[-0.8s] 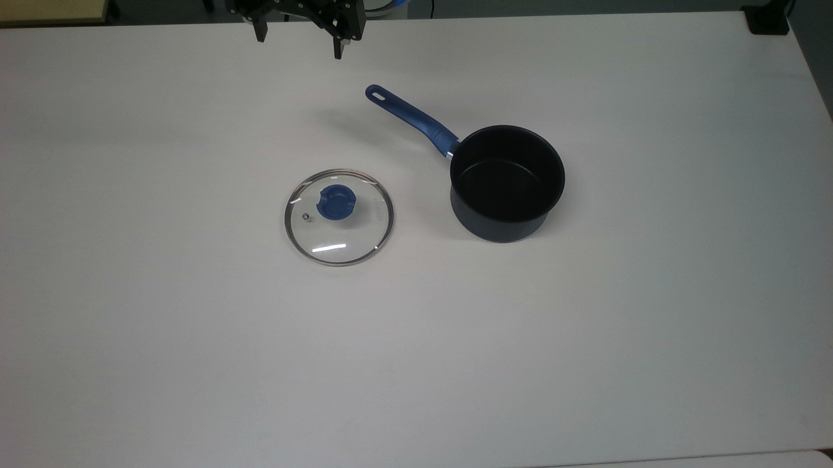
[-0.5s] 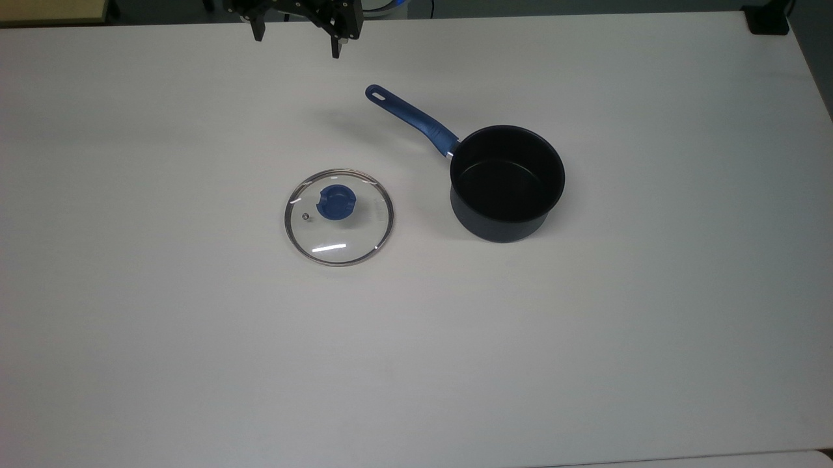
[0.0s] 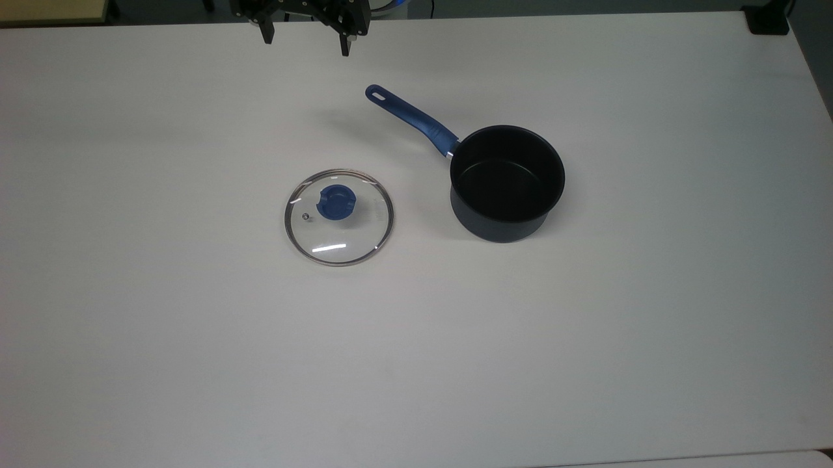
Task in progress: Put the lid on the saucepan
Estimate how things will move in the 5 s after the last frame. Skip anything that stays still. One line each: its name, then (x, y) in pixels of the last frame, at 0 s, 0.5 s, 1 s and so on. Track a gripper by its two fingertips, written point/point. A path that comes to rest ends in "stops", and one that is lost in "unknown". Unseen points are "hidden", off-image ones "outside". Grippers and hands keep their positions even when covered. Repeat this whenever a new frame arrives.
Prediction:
glass lid with blue knob: (338, 216) (338, 216) (338, 216) (338, 216) (338, 216) (336, 213) (301, 190) (343, 182) (412, 173) (479, 166) (501, 166)
gripper: (273, 39)/(343, 49) (292, 73)/(360, 81) (283, 130)/(346, 135) (303, 179)/(359, 183) (318, 191)/(364, 193) (321, 191)/(357, 193) (283, 171)/(321, 176) (281, 158)/(321, 164) (400, 152)/(441, 155) (466, 139)/(506, 141) (486, 143)/(524, 143)

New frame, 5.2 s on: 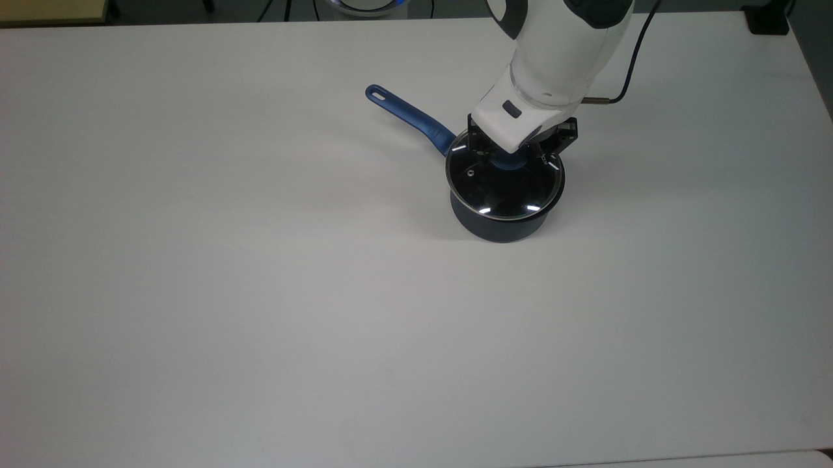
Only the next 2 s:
gripper: (488, 144)/(526, 144) (492, 146)/(529, 147) (484, 144)/(540, 146) (456, 130)/(521, 133) (322, 88)/(390, 96)

